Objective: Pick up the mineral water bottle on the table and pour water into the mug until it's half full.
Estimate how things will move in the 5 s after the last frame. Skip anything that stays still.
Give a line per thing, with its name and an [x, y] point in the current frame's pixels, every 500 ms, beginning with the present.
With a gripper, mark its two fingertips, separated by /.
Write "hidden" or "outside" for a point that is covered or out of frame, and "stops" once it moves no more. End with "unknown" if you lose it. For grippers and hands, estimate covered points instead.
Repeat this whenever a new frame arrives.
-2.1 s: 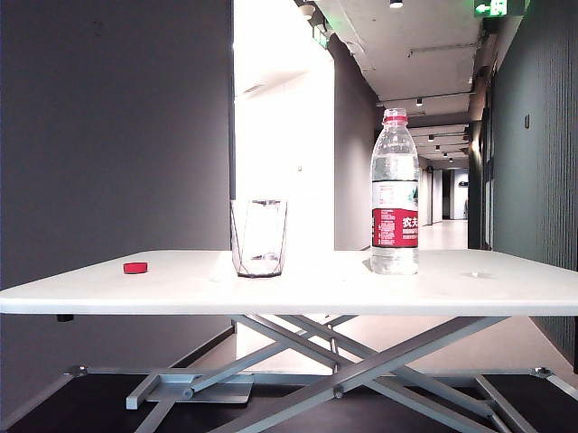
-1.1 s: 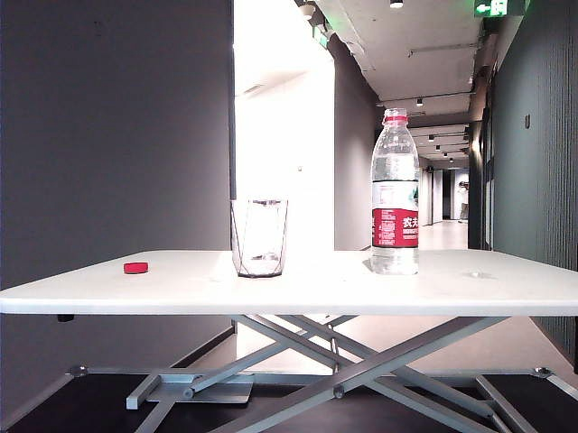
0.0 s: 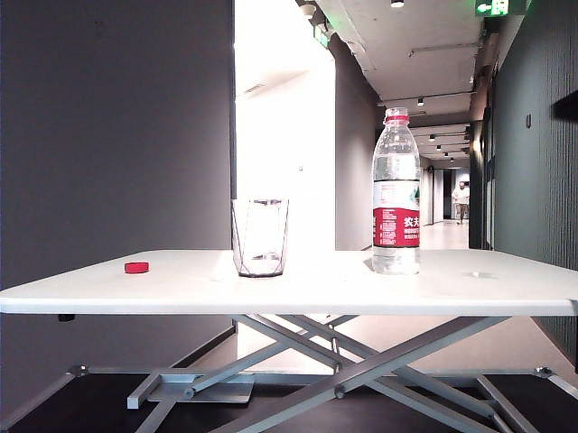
clear water bottle with red label: [396, 194] [396, 194] [396, 194] [396, 194] [396, 194] [395, 194] [394, 193] [392, 189] [377, 183] [352, 187] [337, 199]
robot's right gripper: [562, 106]/outside [455, 121]/[504, 127] [413, 174]/[452, 178] [384, 202]/[418, 204] [371, 210]/[404, 212] [371, 200]/[404, 200] [379, 200]/[392, 200] [376, 198]/[388, 199] [365, 176]/[378, 177] [341, 199]/[358, 193] [327, 211]/[341, 196]

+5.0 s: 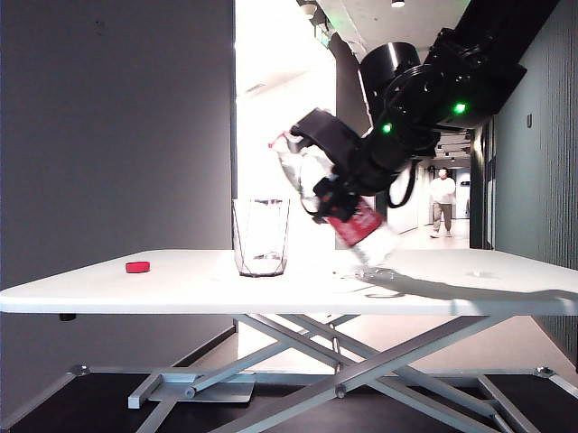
clear water bottle with red label: [337, 199] [354, 205] [362, 206] [364, 193] [363, 178] [367, 177] [367, 176] [367, 175] [360, 172] [362, 172] [371, 176]
robot's right gripper: [327, 211]/[341, 196] [348, 222]/[359, 203] [361, 222]/[366, 201] [366, 204]/[368, 182] [364, 193]/[364, 171] [370, 191]/[368, 169] [370, 190]/[368, 168] [370, 188]/[368, 166] [366, 187]/[371, 165] [331, 187]/[350, 178] [355, 185]/[371, 187]

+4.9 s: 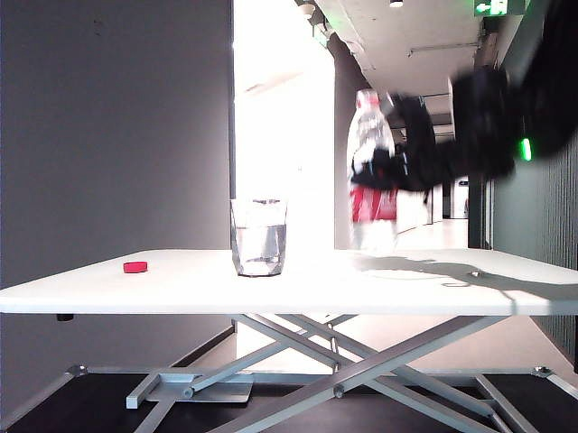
clear water bottle with red label: [372, 173] [366, 192] stops
robot's right gripper: [356, 179]/[372, 180] [349, 198]/[363, 199] [338, 203]/[369, 202] [353, 192]/[377, 194] [399, 168]/[411, 181] [438, 151]/[439, 152] [519, 125]/[521, 126] outside outside outside outside

